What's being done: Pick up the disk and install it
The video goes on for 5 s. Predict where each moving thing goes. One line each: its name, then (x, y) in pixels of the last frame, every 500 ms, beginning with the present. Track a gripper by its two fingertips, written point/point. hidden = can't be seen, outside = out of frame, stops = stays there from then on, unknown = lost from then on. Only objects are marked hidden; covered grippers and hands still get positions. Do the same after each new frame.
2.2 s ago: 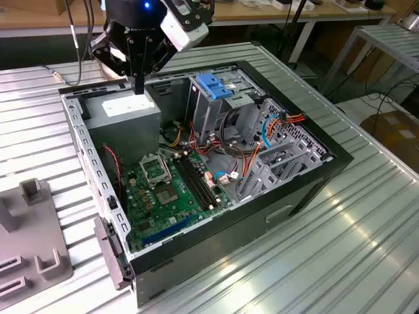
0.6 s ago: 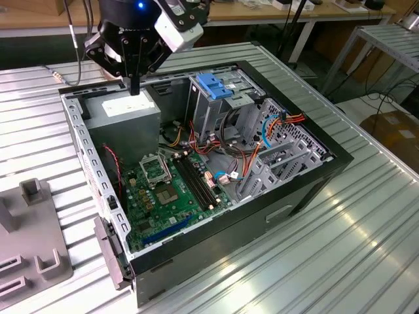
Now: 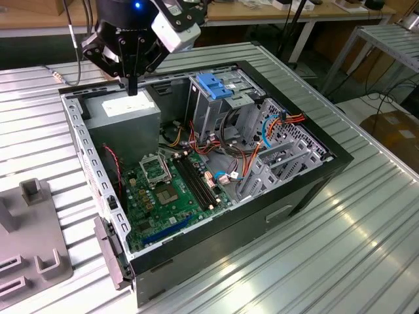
gripper: (136, 95)/(136, 95) (135, 96)/(135, 96) (134, 96)/(133, 96) (133, 96)/(133, 96) (131, 96)/(131, 96) (130, 97)/(130, 97) (129, 97)/(129, 97) (127, 97)/(127, 97) (126, 97)/(126, 97) stops

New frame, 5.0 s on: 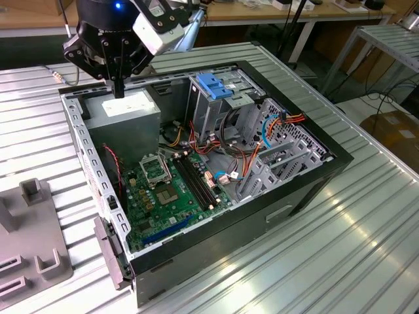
gripper: (123, 98)/(123, 98) (122, 98)/(122, 98) (120, 99)/(120, 99) (119, 99)/(119, 99) (117, 99)/(117, 99) (115, 100)/(115, 100) (113, 100)/(113, 100) (111, 101)/(111, 101) (109, 101)/(109, 101) (106, 102)/(106, 102) (102, 103)/(102, 103)

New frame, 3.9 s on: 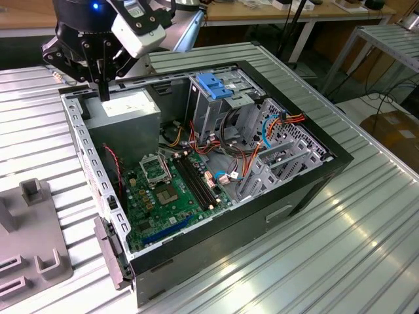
gripper: (110, 101)/(109, 101) (106, 102)/(106, 102) (103, 102)/(103, 102) (99, 103)/(99, 103) (95, 104)/(95, 104) (91, 105)/(91, 105) (87, 106)/(87, 106) (84, 107)/(83, 107) (79, 108)/(79, 108) (74, 108)/(74, 109) (69, 110)/(69, 110)

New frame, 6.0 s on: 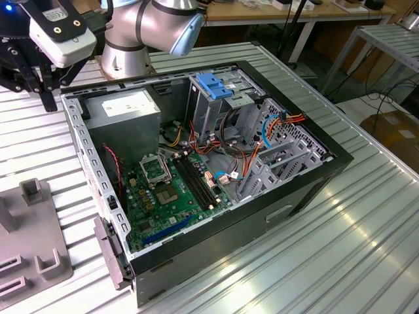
gripper: (58, 112)/(58, 112) (53, 113)/(53, 113) (49, 114)/(48, 114) (43, 115)/(43, 115) (38, 115)/(38, 115) (34, 114)/(33, 114) (28, 113)/(28, 113) (20, 114)/(20, 114) (12, 115)/(12, 115) (3, 116)/(3, 116) outside

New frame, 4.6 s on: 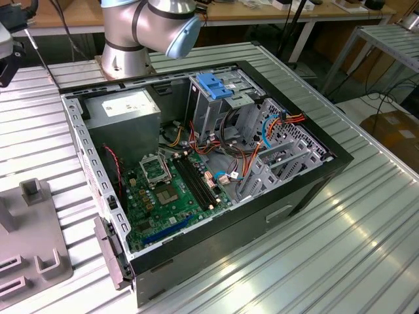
gripper: (1, 116)/(1, 116) outside outside outside outside outside outside outside outside outside outside

